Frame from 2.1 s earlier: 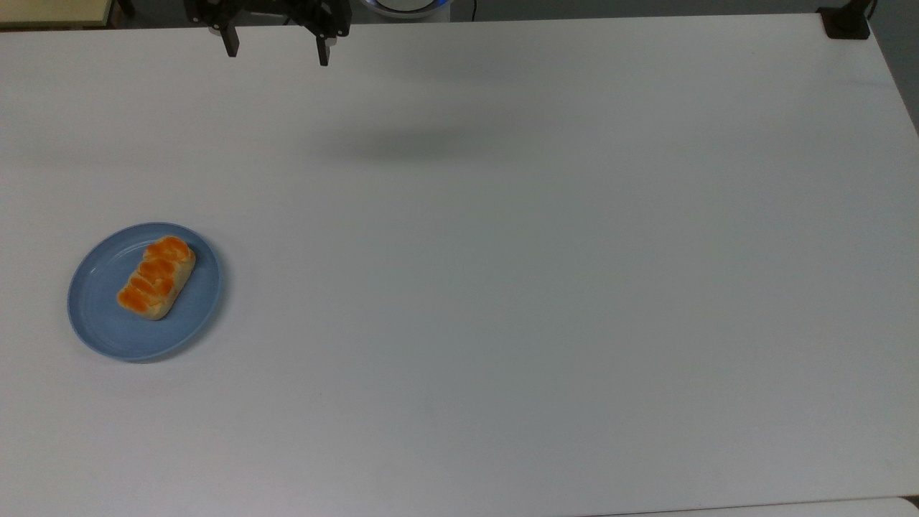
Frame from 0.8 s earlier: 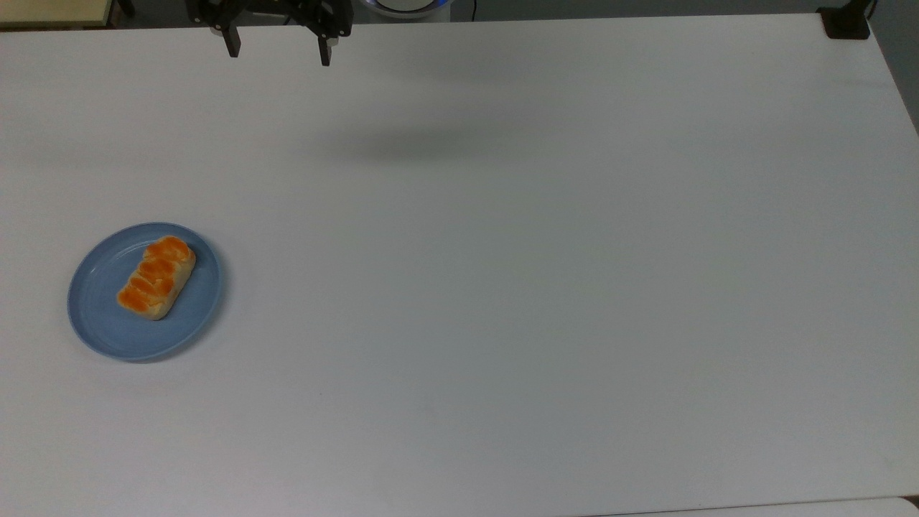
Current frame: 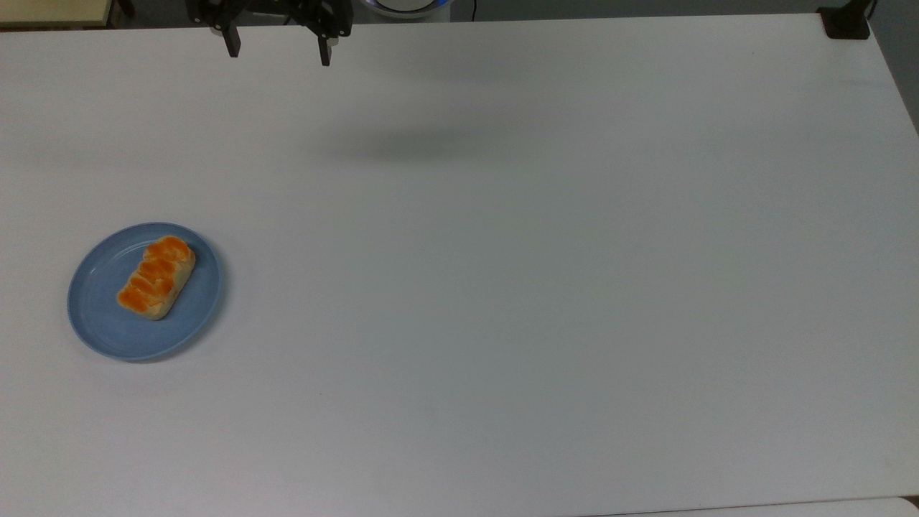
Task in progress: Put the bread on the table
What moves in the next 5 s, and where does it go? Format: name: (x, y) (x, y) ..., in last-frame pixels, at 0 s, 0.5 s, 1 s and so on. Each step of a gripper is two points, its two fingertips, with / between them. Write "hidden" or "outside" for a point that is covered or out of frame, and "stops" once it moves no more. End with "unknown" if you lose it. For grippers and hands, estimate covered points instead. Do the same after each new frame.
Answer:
golden bread roll: (157, 277) (157, 277) (157, 277) (157, 277) (157, 277) (157, 277) (157, 277) (157, 277) (156, 278) (153, 281) (189, 246)
gripper: (239, 54)/(321, 62) (239, 54)/(321, 62) (239, 54)/(321, 62) (218, 50)/(300, 60) (170, 89)/(249, 105) (123, 171)/(193, 192) (120, 231)/(178, 259) (131, 247)/(185, 275) (137, 258)/(188, 286) (153, 273)/(173, 284) (149, 224)/(171, 232)

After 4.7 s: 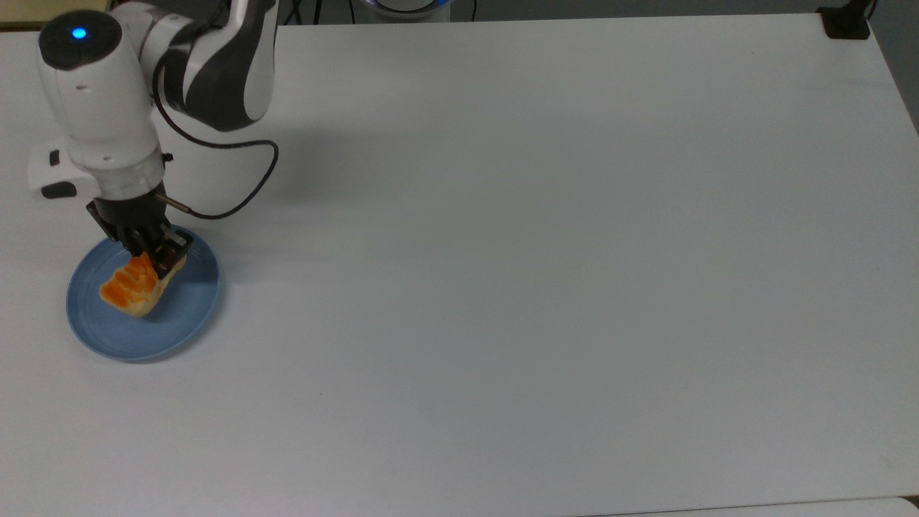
golden bread roll: (142, 276) (220, 225) (247, 175) (185, 147) (149, 153) (138, 148) (134, 140) stops
gripper: (145, 269)/(162, 278) (193, 192)/(217, 195) (256, 179)/(282, 179) (162, 121)/(186, 119) (142, 154)/(165, 152) (127, 146)/(149, 145) (109, 140)/(152, 138) (89, 134)/(151, 132) (72, 58)/(139, 78) (155, 19)/(225, 47) (240, 15)/(314, 42)

